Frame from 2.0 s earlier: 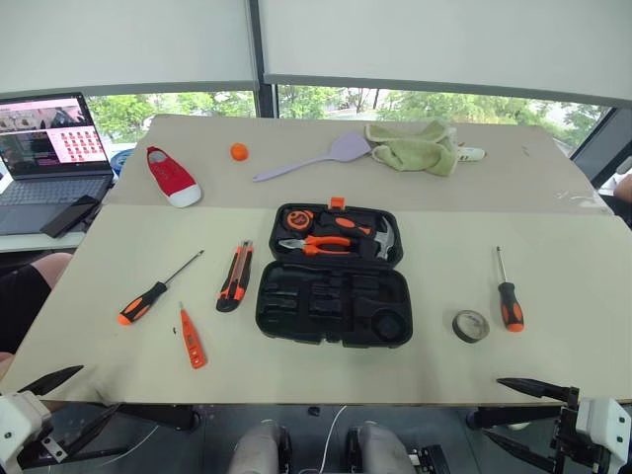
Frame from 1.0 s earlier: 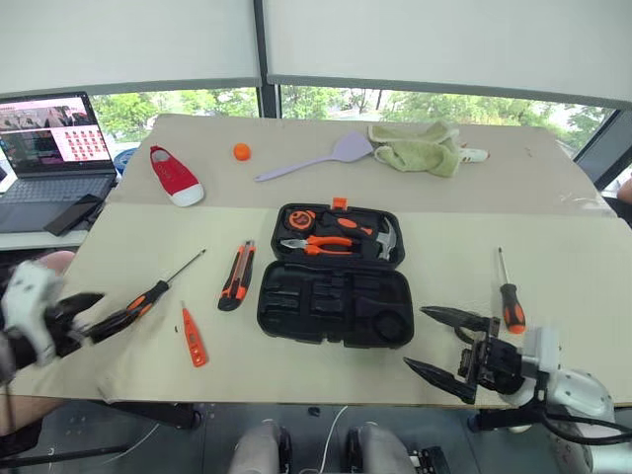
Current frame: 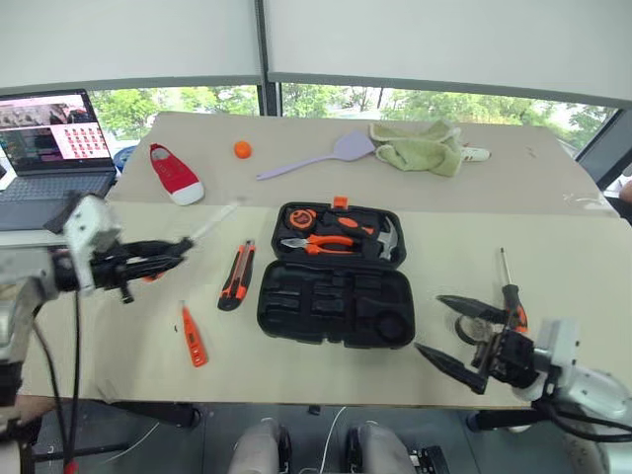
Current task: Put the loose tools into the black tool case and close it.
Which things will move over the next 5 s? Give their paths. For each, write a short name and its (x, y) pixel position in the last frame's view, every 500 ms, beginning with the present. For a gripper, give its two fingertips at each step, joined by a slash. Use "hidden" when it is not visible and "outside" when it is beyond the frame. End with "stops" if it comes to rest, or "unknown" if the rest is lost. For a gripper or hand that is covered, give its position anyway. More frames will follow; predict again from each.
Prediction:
black and orange screwdriver: (180, 249) (308, 276) (315, 273) (318, 272) (321, 273) (320, 274) (314, 274) stops
black and orange screwdriver: (510, 299) (510, 299) (510, 299) (510, 299) (510, 299) (510, 299) (510, 299) (512, 298) (506, 250) (385, 273) (352, 282)
left gripper: (185, 245)/(184, 259) (304, 272)/(302, 279) (315, 270)/(313, 277) (332, 271)/(330, 276) (334, 271)/(332, 276) (299, 276)/(300, 295) (227, 287)/(234, 334) (255, 289)/(262, 340) (267, 285)/(274, 335) (232, 292)/(249, 336) (233, 287)/(252, 332)
right gripper: (436, 297)/(414, 343) (451, 281)/(427, 325) (450, 289)/(422, 329) (443, 290)/(415, 329) (455, 292)/(424, 328) (518, 326)/(477, 349) (596, 372)/(550, 377) (521, 316)/(507, 320) (509, 255)/(497, 263) (393, 271)/(389, 281) (358, 278)/(357, 289)

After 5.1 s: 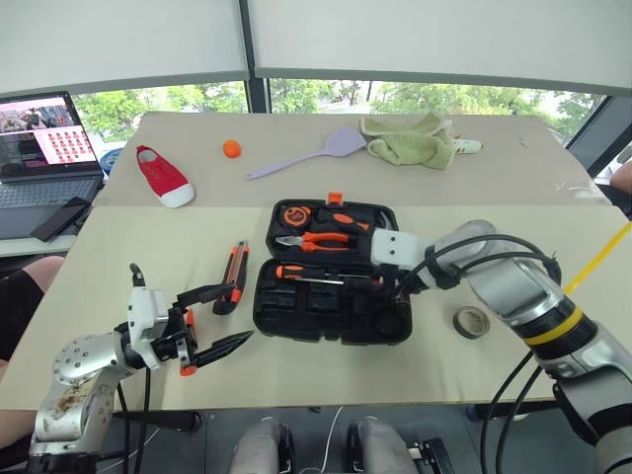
orange voltage tester pen: (188, 343) (188, 343) (188, 343) (188, 343) (188, 343) (188, 343) (188, 342) (203, 327) (262, 285) (306, 293) (307, 292)
left gripper: (236, 285)/(254, 331) (251, 276)/(269, 321) (220, 276)/(243, 314) (181, 285)/(208, 319) (129, 315)/(167, 332) (145, 337)/(182, 340) (190, 353)/(207, 344) (199, 332)/(207, 338) (245, 284)/(253, 301) (293, 286)/(292, 301) (294, 283)/(290, 299)
right gripper: (357, 277)/(355, 289) (353, 244)/(348, 268) (340, 266)/(334, 280) (336, 278)/(339, 287) (385, 272)/(384, 313) (391, 280)/(394, 343) (391, 284)/(398, 346) (398, 280)/(403, 342) (416, 270)/(411, 325) (410, 274)/(401, 322) (406, 270)/(396, 318)

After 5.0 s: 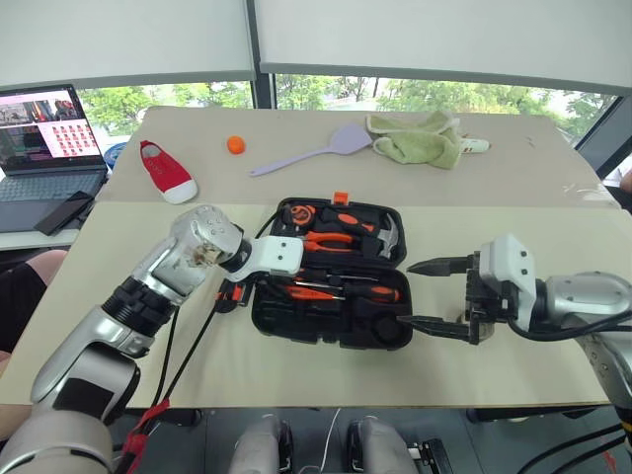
orange and black utility knife: (233, 279) (233, 279) (233, 279) (233, 279) (235, 278) (242, 274) (234, 276) (237, 271) (291, 314) (318, 320) (318, 317)
left gripper: (294, 283)/(290, 299) (314, 287)/(312, 296) (316, 283)/(314, 289) (309, 282)/(308, 291) (256, 269)/(262, 288) (97, 317)/(137, 330) (229, 281)/(253, 272) (233, 271)/(250, 275) (281, 300)/(278, 333) (302, 310)/(300, 333) (311, 311)/(308, 326)
right gripper: (406, 270)/(396, 318) (405, 269)/(395, 317) (404, 271)/(393, 320) (407, 272)/(397, 320) (420, 268)/(407, 315) (437, 273)/(427, 321) (413, 248)/(400, 296) (413, 253)/(398, 302) (432, 273)/(424, 326) (430, 286)/(422, 340) (430, 285)/(422, 339)

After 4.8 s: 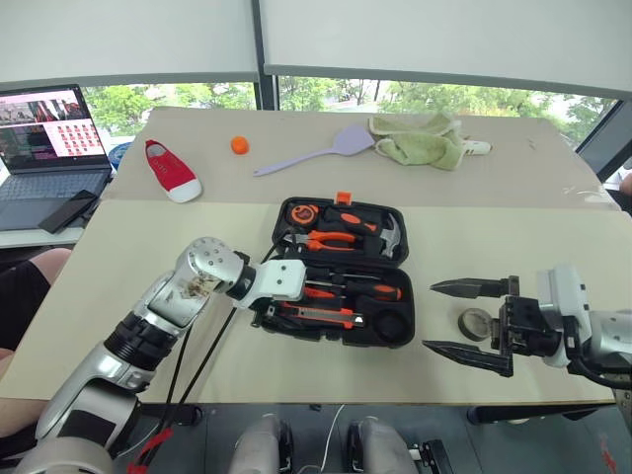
roll of black tape: (475, 324) (475, 324) (475, 324) (475, 324) (475, 324) (475, 324) (477, 325) (459, 325) (406, 322) (394, 322) (396, 326)
left gripper: (303, 308)/(300, 329) (322, 316)/(321, 323) (326, 310)/(324, 316) (313, 305)/(312, 315) (245, 292)/(249, 326) (260, 290)/(264, 341) (295, 296)/(295, 353) (298, 300)/(297, 358) (292, 306)/(291, 363) (288, 306)/(289, 362) (270, 281)/(281, 330)
right gripper: (430, 287)/(422, 342) (432, 281)/(422, 334) (430, 283)/(418, 335) (445, 298)/(432, 346) (534, 353)/(507, 387) (522, 336)/(501, 373) (483, 322)/(472, 348) (455, 328)/(448, 340) (404, 327)/(399, 339) (394, 328)/(390, 339) (393, 311)/(395, 331)

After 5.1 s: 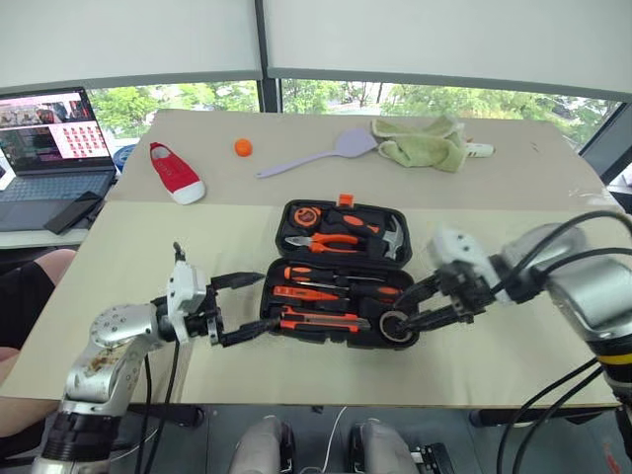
black and orange screwdriver: (314, 274) (314, 274) (323, 289) (328, 298) (328, 298) (328, 298) hidden hidden hidden hidden hidden
black and orange screwdriver: (357, 290) (357, 290) (369, 305) (376, 313) (376, 313) (376, 313) hidden hidden hidden hidden hidden
orange voltage tester pen: (301, 291) (301, 291) (310, 310) (315, 321) (315, 321) (315, 321) hidden hidden hidden hidden hidden
orange and black utility knife: (320, 320) (320, 320) (328, 338) (333, 350) (333, 350) (333, 350) hidden hidden hidden hidden hidden
roll of black tape: (396, 327) (392, 326) (406, 341) (414, 350) (414, 350) (414, 350) hidden hidden hidden hidden hidden
black tool case: (339, 276) (339, 276) (347, 290) (352, 298) (352, 298) (352, 298) (346, 312) (336, 334) (332, 352) (332, 344) (337, 303)
left gripper: (266, 276)/(279, 322) (270, 249)/(271, 252) (278, 270)/(278, 275) (273, 278)/(275, 284) (279, 260)/(280, 266) (285, 241)/(285, 247) (266, 261)/(271, 272) (236, 299)/(248, 317) (200, 314)/(218, 335) (268, 277)/(269, 281) (271, 283)/(271, 288)
right gripper: (393, 307)/(396, 329) (404, 269)/(404, 273) (416, 285)/(416, 289) (423, 288)/(424, 294) (418, 269)/(418, 275) (412, 249)/(413, 255) (412, 277)/(412, 289) (415, 327)/(413, 350) (434, 349)/(428, 389) (399, 411)/(399, 415) (378, 330)/(378, 335)

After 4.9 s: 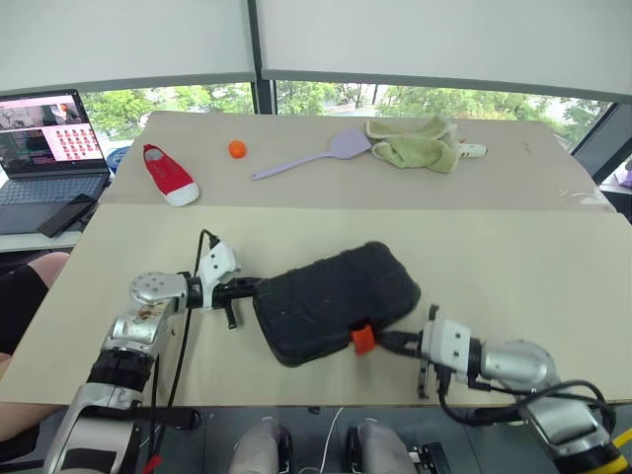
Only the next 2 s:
black tool case: (336, 304) (341, 296) (344, 294) (341, 295) (332, 294)
left gripper: (269, 281)/(269, 286) (279, 288)/(279, 293) (341, 285)/(341, 289) (354, 286)/(354, 290) (352, 288)/(352, 292)
right gripper: (373, 336)/(373, 341) (397, 308)/(397, 312) (401, 325)/(401, 329) (390, 321)/(390, 325) (379, 313)/(379, 317)

